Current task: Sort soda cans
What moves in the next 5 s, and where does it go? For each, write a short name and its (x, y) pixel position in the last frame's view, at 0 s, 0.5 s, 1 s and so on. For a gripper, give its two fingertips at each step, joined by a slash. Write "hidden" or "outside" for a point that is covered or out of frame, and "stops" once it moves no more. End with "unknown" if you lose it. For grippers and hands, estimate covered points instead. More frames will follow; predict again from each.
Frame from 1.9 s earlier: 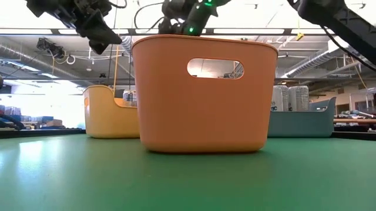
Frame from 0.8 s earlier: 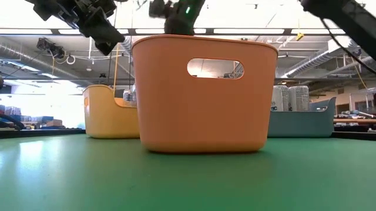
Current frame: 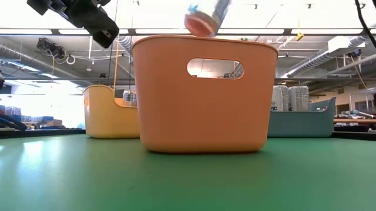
orange plastic bin: (204, 94) (204, 94) (211, 94) stops
silver and blue can: (210, 6) (240, 33) (233, 72) (224, 84) (219, 92) stops
robot's left gripper: (114, 26)/(114, 26) (111, 25)/(111, 25) (116, 35)/(116, 35) (115, 31)/(115, 31) (115, 31)/(115, 31) (122, 16)/(121, 15) outside (175, 17)/(175, 16) (209, 41)/(206, 32) (211, 63)/(209, 46) (217, 70)/(217, 49)
robot's right gripper: outside (254, 4)/(245, 20) (240, 49)/(233, 59) (236, 77)/(227, 84) (228, 76)/(215, 86) (219, 41)/(210, 54) (219, 10)/(218, 11) (241, 34)/(241, 34) (256, 37)/(256, 37) stops

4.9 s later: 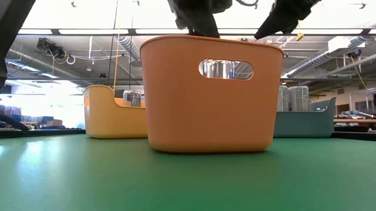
silver and blue can: (218, 94) (218, 91) (217, 88) (195, 86) (167, 84) (146, 89) (142, 102) (144, 106) stops
robot's left gripper: (216, 64)/(215, 42) (223, 82)/(220, 66) (223, 76)/(221, 66) (202, 15)/(203, 2) (164, 37)/(166, 31) (148, 81)/(152, 77) (146, 94)/(151, 92) (148, 98)/(153, 96) (144, 100)/(152, 96) (137, 99)/(143, 95) (118, 99)/(121, 95)
robot's right gripper: (257, 37)/(257, 37) (257, 36)/(257, 36) (257, 37)/(257, 37) (260, 39)/(260, 39) (260, 37)/(260, 37) (255, 31)/(255, 31) (254, 29)/(254, 29) (254, 29)/(254, 29) (254, 29)/(254, 29) (254, 29)/(254, 29) (259, 32)/(259, 32)

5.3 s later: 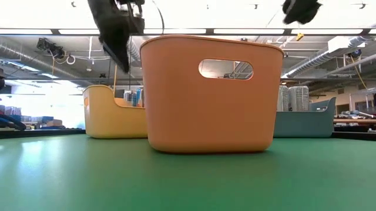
red soda can: hidden hidden hidden hidden hidden (274, 37) (243, 69) (226, 93) (219, 102) stops
robot's left gripper: (126, 75)/(126, 72) (135, 39)/(135, 35) (135, 39)/(135, 35) (135, 39)/(135, 35) (132, 43)/(132, 39) (125, 46)/(125, 45) (123, 46)/(123, 45) (123, 46)/(123, 46) (122, 51)/(122, 51) (134, 49)/(134, 48) (146, 52)/(146, 52)
robot's right gripper: (289, 16)/(285, 22) outside outside outside outside (277, 15)/(265, 31) (239, 58)/(226, 66) (234, 84)/(221, 88) (231, 87)/(216, 91) (226, 47)/(216, 54) (197, 64)/(197, 64)

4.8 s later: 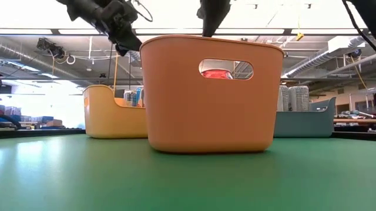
yellow plastic bin: (128, 113) (128, 113) (126, 113) (123, 113) (122, 111) (121, 110) stops
robot's left gripper: (146, 50)/(146, 50) (144, 58)/(144, 58) (119, 85)/(119, 85) (110, 101)/(110, 101) (79, 88)/(79, 88) (80, 103)/(80, 103) (77, 95)/(77, 95) (114, 57)/(114, 57) (137, 90)/(137, 90) (133, 103)/(133, 103) (120, 104)/(120, 104)
robot's right gripper: (206, 42)/(206, 42) (195, 91)/(195, 91) (182, 96)/(182, 96) (189, 70)/(189, 70) (205, 43)/(205, 43) (203, 66)/(203, 66) (201, 77)/(201, 77) (205, 61)/(205, 61) (207, 62)/(207, 62) (210, 64)/(210, 64) (214, 67)/(214, 67)

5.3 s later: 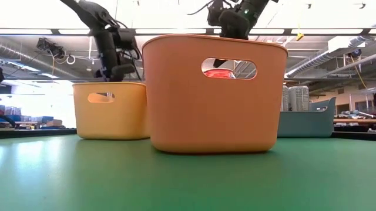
orange plastic bin: (214, 94) (214, 94) (219, 95) (224, 96) (226, 96) (225, 96) (220, 97) (215, 97) (208, 102) (200, 107) (197, 109)
red soda can: (219, 102) (219, 102) (225, 102) (231, 102) (234, 102) (233, 102) (231, 102) (228, 102) (219, 106) (209, 111) (206, 113)
robot's left gripper: (118, 98)/(118, 98) (132, 46)/(132, 46) (127, 57)/(127, 57) (152, 96)/(152, 96) (160, 65)/(160, 65) (143, 41)/(143, 41) (144, 43)/(144, 43) (132, 13)/(132, 13) (162, 71)/(162, 71) (172, 83)/(172, 83) (175, 86)/(175, 86)
robot's right gripper: (215, 66)/(215, 66) (222, 39)/(222, 39) (239, 27)/(239, 27) (242, 35)/(242, 35) (273, 37)/(273, 37) (313, 57)/(313, 57) (256, 87)/(256, 87) (285, 23)/(285, 23) (251, 72)/(251, 72) (227, 90)/(227, 90) (247, 61)/(247, 61)

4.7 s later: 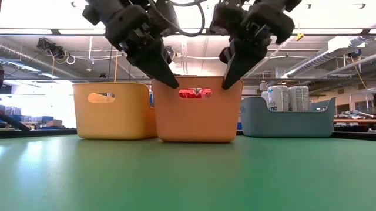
teal plastic bin: (288, 118) (288, 118) (288, 118) (288, 118) (288, 118) (288, 118) (288, 118) (289, 117) (288, 115) (289, 112) (289, 110)
robot's left gripper: (176, 86)/(176, 86) (173, 81)/(173, 81) (153, 52)/(153, 52) (146, 46)/(146, 46) (143, 49)/(143, 49) (142, 49)/(142, 49) (141, 50)/(141, 50) (142, 51)/(142, 51) (142, 51)/(142, 51) (142, 50)/(142, 50) (146, 47)/(146, 47)
robot's right gripper: (224, 89)/(224, 89) (273, 55)/(273, 55) (314, 63)/(314, 63) (343, 85)/(342, 84) (341, 95)/(334, 92) (339, 103)/(332, 100) (336, 102)/(336, 102) (337, 103)/(336, 103) (319, 89)/(319, 89) (309, 93)/(309, 93) (275, 77)/(275, 77)

